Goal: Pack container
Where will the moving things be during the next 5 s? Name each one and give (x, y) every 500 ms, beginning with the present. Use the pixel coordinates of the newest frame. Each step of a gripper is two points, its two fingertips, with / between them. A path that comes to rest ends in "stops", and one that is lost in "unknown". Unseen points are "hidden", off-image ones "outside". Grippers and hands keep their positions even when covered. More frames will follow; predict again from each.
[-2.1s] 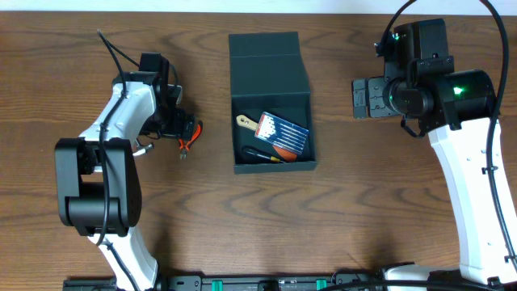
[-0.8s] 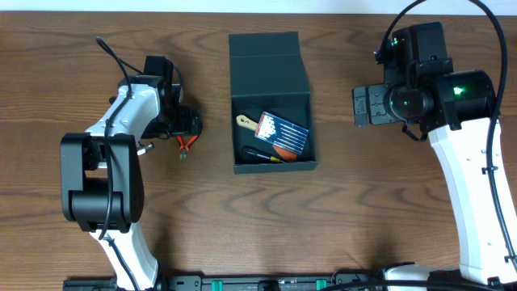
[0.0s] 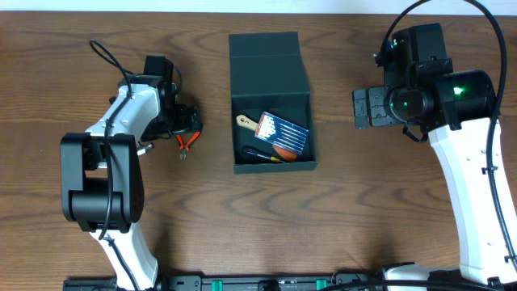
red-handled pliers: (189, 138) (189, 138) (189, 138) (183, 142) (182, 146) (202, 127) (249, 143) (258, 151) stops
robot's left gripper: (159, 129)/(193, 124) (158, 133)/(192, 127) (165, 134)/(185, 130) (174, 134)/(175, 133) (174, 135)/(175, 135) (192, 107)/(193, 107) (263, 121)/(264, 121) (264, 136)/(265, 138) (253, 114)/(264, 150) (109, 92)/(157, 103) (95, 113)/(136, 122)
robot's right gripper: (358, 109)/(407, 103) (359, 112)/(407, 106) (359, 113)/(408, 107) (359, 113)/(408, 107) (359, 113)/(408, 107) (363, 111)/(412, 105) (363, 110)/(412, 104) (363, 112)/(413, 106) (364, 113)/(413, 107) (365, 121)/(414, 115) (365, 121)/(414, 115)

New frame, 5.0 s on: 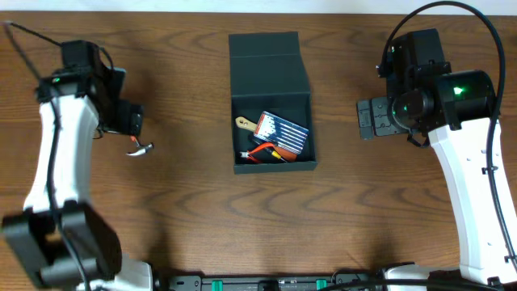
robot's left gripper: (95, 113)/(136, 122) (121, 132)/(154, 145) (123, 125)/(153, 142) (125, 125)/(155, 142) (125, 126)/(155, 143) (129, 132)/(158, 148) (128, 131)/(157, 147) (126, 133)/(151, 145) (130, 136)/(146, 144) (133, 138)/(143, 142) (135, 139)/(141, 141)

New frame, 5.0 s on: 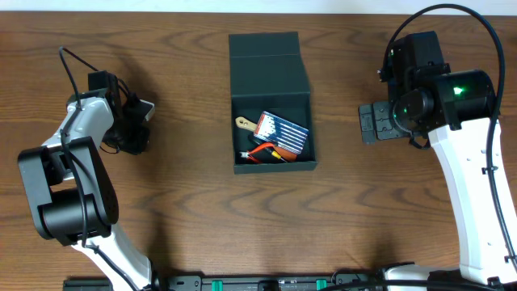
small claw hammer: hidden hidden hidden (273, 104) (272, 114) (270, 123) (268, 131) (266, 138) stops
robot's left gripper: (135, 139)/(141, 141) (143, 138)/(149, 140) (181, 126)/(186, 130) (247, 134)/(248, 140) (257, 143)/(258, 148) (255, 148)/(255, 153) (250, 144)/(251, 152) (247, 128)/(250, 164) (244, 114)/(254, 154) (168, 106)/(209, 121) (175, 89)/(197, 84)
robot's right gripper: (368, 126)/(417, 120) (367, 121)/(417, 115) (367, 120)/(416, 114) (370, 112)/(420, 109) (374, 110)/(424, 109) (373, 108)/(424, 107) (373, 108)/(424, 107) (374, 108)/(424, 107) (374, 108)/(424, 107) (388, 90)/(388, 90) (341, 81)/(341, 81)

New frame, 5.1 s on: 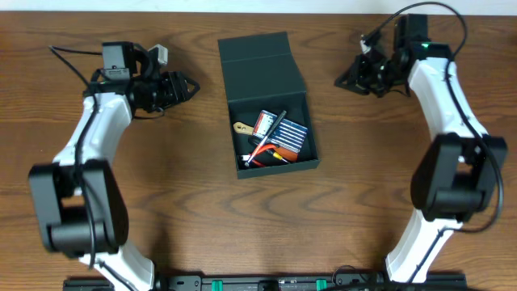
small claw hammer: (266, 139) (266, 139) (266, 139) (266, 139) (266, 139) (267, 137) (268, 134) (269, 132) stops
dark box with hinged lid: (268, 105) (268, 105) (268, 105) (268, 105) (268, 105) (270, 100) (272, 92) (275, 86) (275, 85) (275, 82) (275, 80)
robot's left gripper: (183, 88)/(197, 84) (202, 93)/(203, 93) (228, 90)/(228, 90) (226, 89)/(227, 89) (227, 92)/(227, 92) (228, 91)/(228, 91) (232, 73)/(232, 73) (241, 77)/(241, 77) (240, 76)/(241, 76) (239, 72)/(239, 72) (237, 70)/(237, 71)
robot's right gripper: (335, 83)/(335, 83) (319, 91)/(319, 91) (311, 81)/(311, 81) (303, 86)/(303, 86) (304, 92)/(304, 93) (297, 93)/(297, 94) (293, 77)/(293, 77) (294, 68)/(294, 69) (298, 66)/(298, 66) (299, 63)/(299, 63) (301, 52)/(301, 52)

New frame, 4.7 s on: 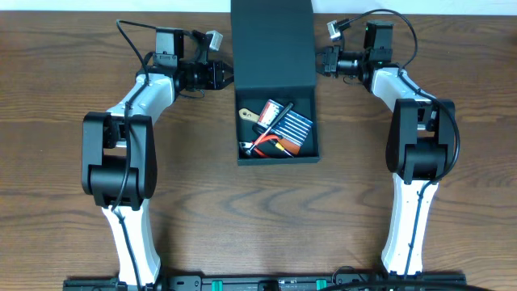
dark box with hinged lid: (275, 81) (275, 79) (276, 79) (279, 124) stops
robot's left gripper: (238, 72)/(238, 72) (237, 66)/(237, 66) (238, 52)/(239, 53) (242, 71)/(243, 71) (238, 79)/(239, 80) (231, 76)/(252, 87) (225, 70)/(254, 86) (207, 66)/(241, 81) (182, 89)/(220, 102) (214, 95)/(249, 116) (222, 102)/(252, 121)
robot's right gripper: (299, 58)/(299, 58) (305, 49)/(305, 49) (307, 37)/(307, 37) (290, 42)/(290, 42) (316, 65)/(316, 65) (339, 61)/(339, 62) (343, 57)/(343, 58) (353, 78)/(354, 79) (378, 90)/(378, 90) (343, 103)/(343, 103) (308, 128)/(308, 128)

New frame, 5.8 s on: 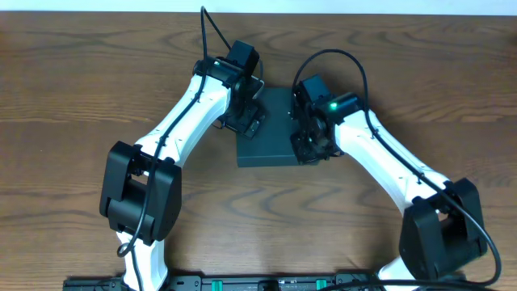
robot's left gripper: (223, 112)/(252, 130) (205, 95)/(239, 115) (134, 96)/(176, 102) (115, 141)/(164, 148) (115, 161)/(163, 167) (115, 161)/(163, 167) (115, 161)/(163, 167) (115, 162)/(163, 167) (116, 162)/(163, 167) (115, 162)/(163, 167) (129, 154)/(175, 162)
robot's right gripper: (306, 155)/(306, 155) (304, 128)/(332, 123) (380, 94)/(422, 100) (376, 155)/(421, 162) (378, 167)/(423, 175) (379, 167)/(423, 175) (371, 166)/(418, 166) (361, 167)/(406, 164) (358, 168)/(403, 163) stops

